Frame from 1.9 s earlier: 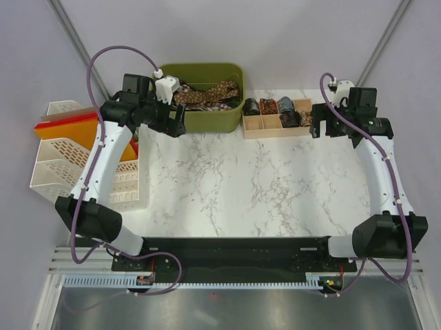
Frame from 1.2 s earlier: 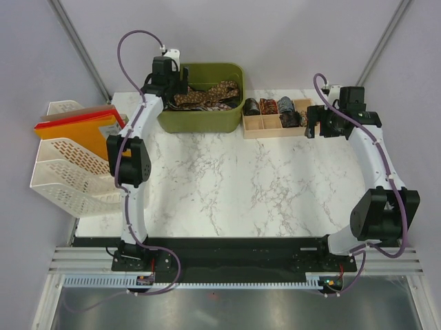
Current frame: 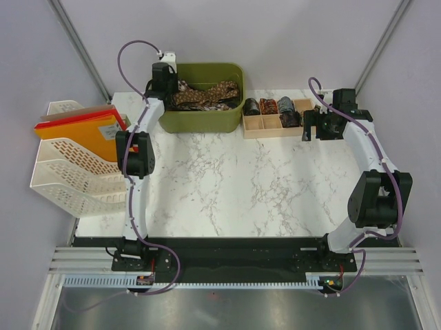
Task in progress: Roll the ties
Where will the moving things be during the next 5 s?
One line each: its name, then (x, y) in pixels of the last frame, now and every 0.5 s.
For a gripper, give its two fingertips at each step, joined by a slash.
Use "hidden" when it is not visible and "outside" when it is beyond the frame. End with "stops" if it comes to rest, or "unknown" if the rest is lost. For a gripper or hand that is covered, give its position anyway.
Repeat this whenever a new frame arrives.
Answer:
brown floral tie: (196, 102) (184, 70) (192, 60) (236, 49) (249, 121) (227, 150) (250, 164) (273, 178) (284, 184) (285, 172) (288, 148)
robot's left gripper: (174, 82)/(174, 82) (168, 33)/(168, 33) (179, 12)/(179, 12) outside (240, 78)/(240, 78) (247, 125)/(247, 125) (221, 127)/(233, 142) (230, 190)/(235, 209) (242, 190)/(246, 203) (223, 170)/(223, 170) (216, 121)/(216, 121)
robot's right gripper: (304, 139)/(325, 138) (303, 138)/(325, 137) (305, 132)/(327, 131) (304, 130)/(326, 129) (303, 128)/(325, 127) (293, 144)/(311, 143) (300, 145)/(319, 145) (288, 167)/(305, 167) (284, 175)/(297, 173) (300, 169)/(300, 169) (335, 138)/(335, 138)

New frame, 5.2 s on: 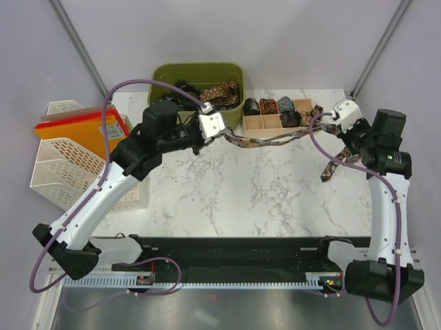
brown floral tie: (289, 140) (268, 176) (258, 177) (258, 177) (255, 177) (255, 177) (256, 177) (262, 177) (264, 176) (266, 173) (266, 172)
robot's left gripper: (222, 131)/(222, 131) (188, 161)/(188, 161) (176, 171)/(176, 171) (173, 168)/(176, 171) (178, 165)/(182, 174) (198, 179)/(198, 189) (196, 184)/(196, 192) (190, 191)/(190, 191) (201, 180)/(200, 190) (207, 186)/(207, 188) (196, 188)/(196, 188)
robot's right gripper: (346, 135)/(346, 135) (291, 165)/(302, 148) (292, 186)/(301, 171) (298, 191)/(301, 186) (299, 188)/(299, 188) (296, 189)/(302, 180) (297, 195)/(301, 189) (312, 189)/(312, 189) (314, 183)/(314, 183) (315, 172)/(315, 172) (320, 173)/(320, 173)

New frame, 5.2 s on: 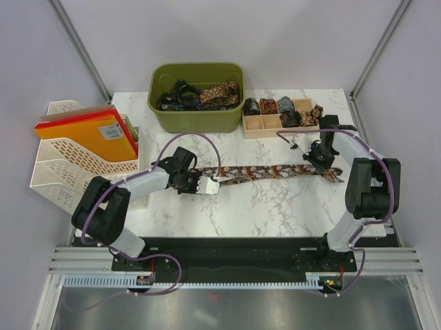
brown floral tie: (265, 172) (264, 172) (263, 172) (263, 172) (263, 172) (262, 182) (260, 189) (260, 188) (261, 187) (262, 174) (263, 166)
robot's left gripper: (194, 187)/(194, 187) (190, 176)/(190, 185) (188, 168)/(189, 179) (180, 160)/(184, 168) (180, 172)/(181, 173) (176, 188)/(176, 188) (171, 199)/(173, 210) (179, 180)/(182, 196) (185, 185)/(187, 195) (190, 178)/(190, 178) (188, 176)/(188, 176)
robot's right gripper: (319, 171)/(319, 171) (317, 173)/(325, 158) (304, 170)/(309, 156) (305, 171)/(309, 159) (307, 171)/(308, 169) (309, 177)/(309, 177) (310, 181)/(310, 181) (311, 181)/(311, 181) (312, 183)/(312, 183) (313, 165)/(313, 165) (312, 175)/(312, 175)

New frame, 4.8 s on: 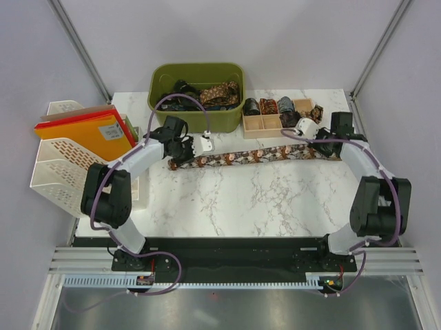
brown floral tie: (263, 155) (262, 178) (269, 156) (269, 173) (269, 178) (269, 181) (274, 182) (275, 181) stops
robot's left gripper: (190, 161)/(190, 161) (187, 177)/(187, 177) (185, 152)/(185, 152) (186, 175)/(186, 175) (186, 187)/(188, 197) (193, 175)/(196, 197) (193, 189)/(196, 209) (188, 184)/(191, 195) (183, 179)/(187, 191) (188, 174)/(191, 187) (180, 183)/(180, 187)
robot's right gripper: (318, 148)/(318, 148) (314, 176)/(314, 176) (319, 156)/(319, 156) (313, 171)/(313, 171) (316, 171)/(316, 158) (329, 171)/(328, 151) (328, 179)/(332, 158) (324, 181)/(326, 174) (331, 178)/(334, 168) (333, 177)/(334, 175) (335, 175)/(337, 174)

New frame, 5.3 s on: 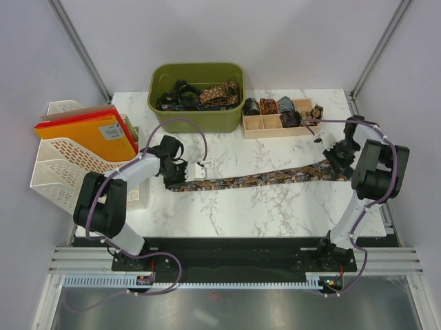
robot's left gripper: (178, 182)/(179, 187) (183, 170)/(184, 184) (184, 172)/(185, 186) (184, 173)/(185, 187) (184, 172)/(185, 187) (175, 172)/(178, 187) (171, 179)/(173, 192) (173, 180)/(175, 189) (176, 177)/(177, 185) (170, 177)/(173, 190) (179, 176)/(179, 183)
robot's right gripper: (336, 175)/(337, 174) (335, 153)/(341, 149) (328, 159)/(337, 157) (332, 159)/(332, 159) (339, 165)/(339, 165) (333, 166)/(344, 163) (299, 155)/(305, 153) (255, 163)/(258, 162) (224, 173)/(226, 172) (213, 186)/(216, 185) (210, 184)/(213, 183)

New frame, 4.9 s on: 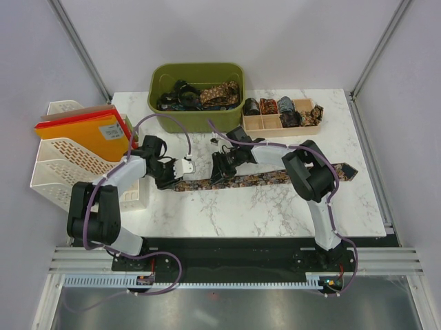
robot's left gripper: (173, 180)/(174, 187) (194, 174)/(195, 182) (204, 174)/(205, 183) (193, 167)/(196, 183) (174, 172)/(176, 189) (173, 177)/(174, 191) (181, 176)/(181, 179) (199, 181)/(199, 185) (201, 181)/(202, 187) (201, 181)/(202, 187) (191, 174)/(194, 188)

